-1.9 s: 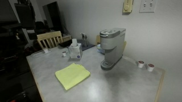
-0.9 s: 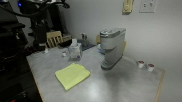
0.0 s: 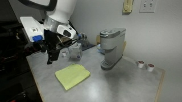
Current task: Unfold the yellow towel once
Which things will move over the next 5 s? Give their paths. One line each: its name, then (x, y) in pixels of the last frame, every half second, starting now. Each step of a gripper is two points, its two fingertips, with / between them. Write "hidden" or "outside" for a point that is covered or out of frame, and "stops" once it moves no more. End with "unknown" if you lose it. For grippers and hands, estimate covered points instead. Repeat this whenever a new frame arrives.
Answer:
gripper: (50, 64)/(44, 53) (54, 60)/(50, 52) (55, 60)/(51, 52) (55, 57)/(52, 50) (43, 57)/(41, 53) (45, 58)/(43, 54) (65, 65)/(60, 61) (65, 65)/(59, 61) (66, 65)/(60, 61) (76, 66)/(68, 64) (79, 64)/(70, 61)

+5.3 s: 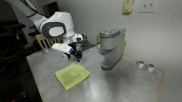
yellow towel: (73, 76) (73, 76) (73, 76) (73, 76) (73, 76) (72, 76) (71, 75) (68, 71) (66, 68) stops
gripper: (79, 61)/(70, 59) (74, 63)/(66, 60) (68, 63)/(63, 61) (68, 69)/(63, 66) (69, 70)/(65, 68) (68, 70)/(66, 69) (66, 69)/(66, 68) (63, 65)/(63, 65) (62, 60)/(61, 60) (62, 57)/(62, 57) (62, 59)/(62, 59)

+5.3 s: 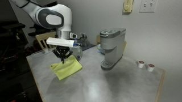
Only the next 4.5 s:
yellow towel: (67, 68) (68, 70) (69, 72) (70, 73) (71, 75) (74, 78) (76, 81) stops
gripper: (63, 63)/(63, 63) (66, 70)/(66, 70) (69, 74)/(69, 74) (75, 76)/(75, 76) (79, 76)/(79, 76) (82, 79)/(77, 80) (85, 78)/(74, 78) (76, 72)/(65, 71) (74, 71)/(63, 69) unknown

